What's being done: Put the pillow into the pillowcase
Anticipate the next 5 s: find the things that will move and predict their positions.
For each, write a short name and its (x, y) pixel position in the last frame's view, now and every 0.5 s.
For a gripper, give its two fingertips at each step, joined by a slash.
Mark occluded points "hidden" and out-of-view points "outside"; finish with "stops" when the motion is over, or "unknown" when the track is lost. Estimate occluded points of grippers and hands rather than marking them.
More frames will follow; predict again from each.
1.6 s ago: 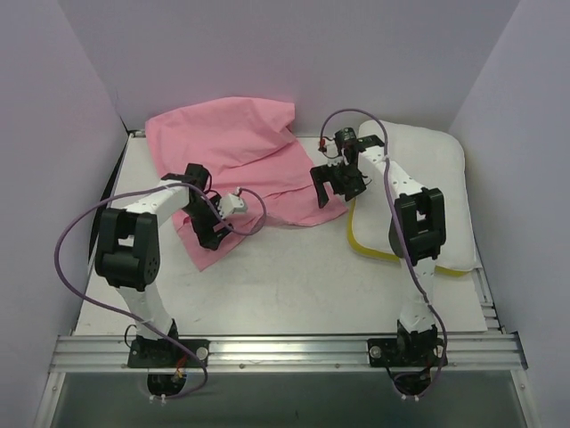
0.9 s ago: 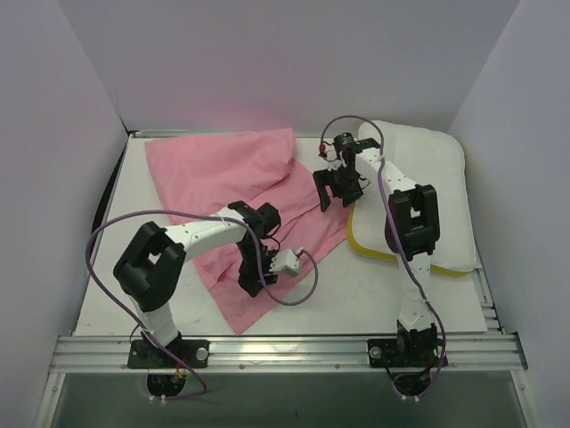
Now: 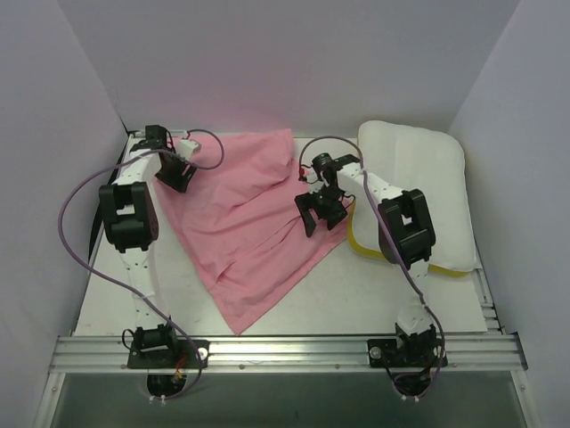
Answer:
pink pillowcase: (246, 214) (244, 230) (235, 234) (229, 234) (216, 221) (211, 217) stops
white pillow with yellow edge: (412, 196) (412, 196) (412, 196) (412, 196) (412, 196) (412, 196) (412, 196) (412, 196) (412, 197) (412, 203) (400, 171)
robot's left gripper: (172, 182)/(186, 192) (160, 227)/(160, 227) (143, 227)/(162, 234) (182, 223)/(194, 227) (173, 219)/(189, 220) (172, 200)/(191, 199) (179, 191)/(199, 196) (181, 201)/(202, 205) (181, 195)/(202, 199) (179, 193)/(200, 198) (183, 192)/(204, 196)
robot's right gripper: (308, 235)/(328, 229) (310, 233)/(329, 225) (312, 222)/(331, 214) (307, 249)/(321, 243) (289, 219)/(305, 213) (379, 170)/(412, 173) (403, 174)/(429, 188) (399, 167)/(427, 175) (396, 176)/(422, 182) (406, 178)/(409, 178) (410, 151)/(413, 150)

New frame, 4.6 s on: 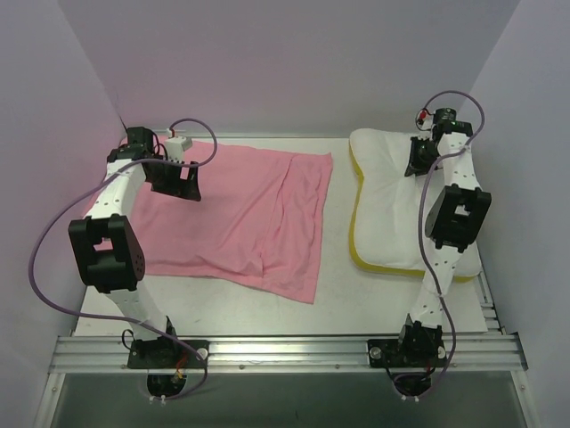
white pillow with yellow edge: (412, 204) (396, 159) (388, 212) (391, 234) (392, 239) (392, 239) (390, 233) (377, 220) (353, 236) (347, 233) (340, 230)
robot's left gripper: (179, 193)/(201, 198) (185, 190)/(205, 195) (217, 196)/(233, 201) (262, 211)/(269, 215) (269, 206)/(278, 211) (268, 206)/(269, 207) (256, 199)/(256, 199) (263, 213)/(263, 213) (257, 204)/(257, 204) (259, 205)/(259, 205) (258, 217)/(258, 217)
robot's right gripper: (406, 175)/(408, 175) (409, 155)/(412, 153) (382, 211)/(383, 209) (379, 220)/(381, 219) (374, 224)/(376, 223) (375, 226)/(377, 225) (375, 227)/(377, 226) (371, 191)/(373, 189) (341, 231)/(341, 230) (344, 249)/(343, 247) (329, 221)/(329, 219)

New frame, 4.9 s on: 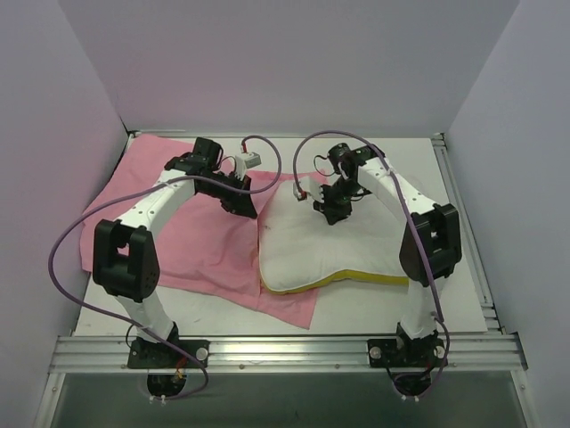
pink pillowcase: (208, 228) (207, 223) (207, 219) (207, 220) (206, 220) (200, 213) (199, 213) (198, 213) (193, 210) stops
white pillow with yellow edge: (341, 231) (337, 222) (333, 214) (332, 211) (331, 209) (328, 217) (324, 226) (324, 226) (317, 229) (311, 231) (310, 232)
robot's left gripper: (258, 216)/(258, 216) (253, 207)/(257, 210) (232, 233)/(244, 241) (245, 231)/(245, 231) (248, 239)/(248, 239) (259, 227)/(259, 227) (240, 207)/(253, 221) (250, 165)/(264, 172) (267, 167)/(267, 167) (298, 173)/(298, 173) (188, 140)/(206, 148)
robot's right gripper: (330, 223)/(329, 221) (319, 211)/(320, 210) (313, 207)/(315, 207) (314, 208)/(316, 207) (313, 201)/(315, 202) (300, 207)/(303, 208) (300, 200)/(319, 207) (320, 185)/(343, 185) (327, 195)/(329, 195) (321, 194)/(322, 195) (297, 210)/(319, 197)

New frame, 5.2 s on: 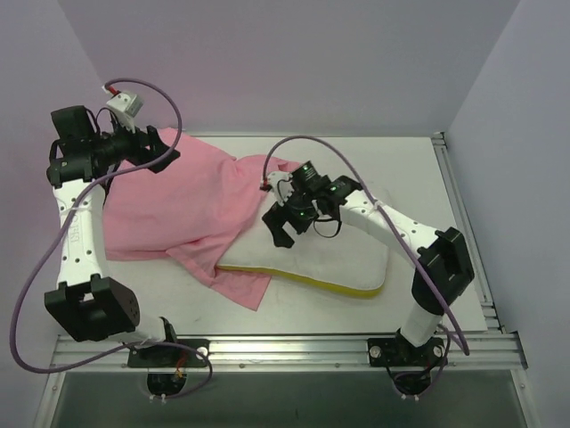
pink pillowcase: (192, 209) (192, 205) (192, 202) (192, 201) (194, 212) (198, 227) (198, 227) (196, 229) (191, 234) stops
white pillow with yellow edge: (310, 232) (310, 229) (311, 227) (311, 227) (311, 231) (311, 237) (314, 238) (311, 241) (304, 249) stops
robot's left gripper: (158, 140)/(180, 153) (158, 210)/(174, 232) (219, 280)/(207, 308) (237, 275)/(234, 281) (301, 287)/(301, 287) (289, 262)/(286, 278) (248, 214)/(260, 228) (274, 230)/(274, 230) (254, 202)/(271, 218) (234, 208)/(244, 218) (243, 199)/(257, 213)
robot's right gripper: (277, 244)/(294, 221) (272, 258)/(277, 249) (273, 246)/(275, 244) (273, 245)/(275, 242) (262, 237)/(265, 235) (263, 255)/(273, 251) (315, 198)/(332, 199) (321, 217)/(327, 218) (315, 218)/(324, 220) (325, 208)/(346, 209) (329, 214)/(345, 215)

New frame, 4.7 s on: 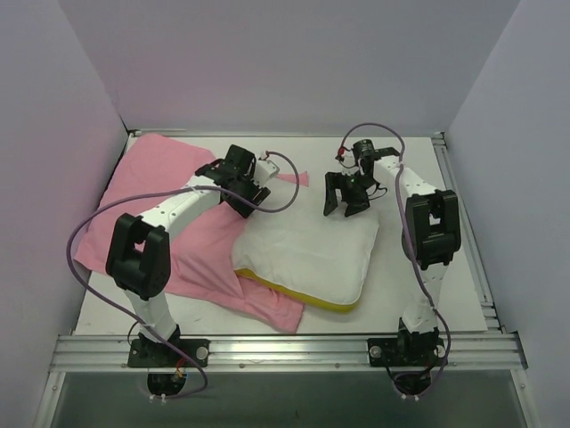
pink pillowcase: (191, 233) (191, 233) (203, 257) (214, 281) (220, 293) (219, 294) (218, 296) (211, 293) (212, 282) (220, 266) (223, 255)
white pillow with yellow edge: (305, 246) (305, 247) (310, 259) (316, 272) (319, 279) (319, 282) (320, 285) (312, 286) (298, 280) (291, 266) (293, 256)
robot's left gripper: (238, 201)/(251, 214) (245, 202)/(256, 211) (302, 208)/(302, 208) (288, 240)/(291, 244) (269, 177)/(281, 188) (274, 210)/(285, 219) (281, 217)/(288, 223) (297, 222)/(297, 222) (319, 208)/(319, 208) (330, 209)/(330, 209) (283, 169)/(300, 183)
robot's right gripper: (325, 215)/(346, 216) (333, 214)/(343, 215) (330, 215)/(332, 215) (328, 223)/(340, 226) (340, 209)/(360, 210) (343, 221)/(363, 224) (363, 222)/(387, 230) (354, 240)/(362, 245) (344, 238)/(349, 242) (333, 225)/(337, 229) (346, 206)/(362, 222)

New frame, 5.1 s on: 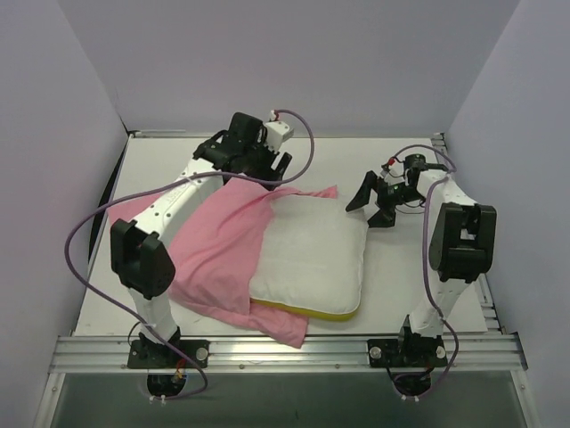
pink pillowcase: (224, 252) (218, 257) (227, 233) (225, 212) (225, 212) (233, 204) (229, 194) (221, 198) (210, 210) (201, 226) (212, 239)
white pillow with yellow edge: (294, 254) (285, 266) (285, 247) (288, 226) (288, 226) (286, 211) (283, 201) (274, 204) (261, 211) (251, 223) (258, 231)
robot's left gripper: (263, 169)/(282, 184) (264, 211)/(269, 214) (332, 201)/(332, 201) (280, 191)/(293, 202) (246, 237)/(257, 247) (308, 232)/(308, 232) (280, 265)/(276, 289) (281, 270)/(270, 290) (323, 270)/(323, 270) (320, 284)/(320, 284) (276, 164)/(286, 180)
robot's right gripper: (346, 209)/(364, 226) (342, 234)/(356, 247) (331, 211)/(332, 214) (353, 187)/(369, 207) (331, 235)/(351, 251) (322, 223)/(323, 226) (317, 210)/(318, 213) (316, 212)/(317, 215) (304, 194)/(304, 197) (291, 235)/(293, 237) (309, 246)/(324, 252)

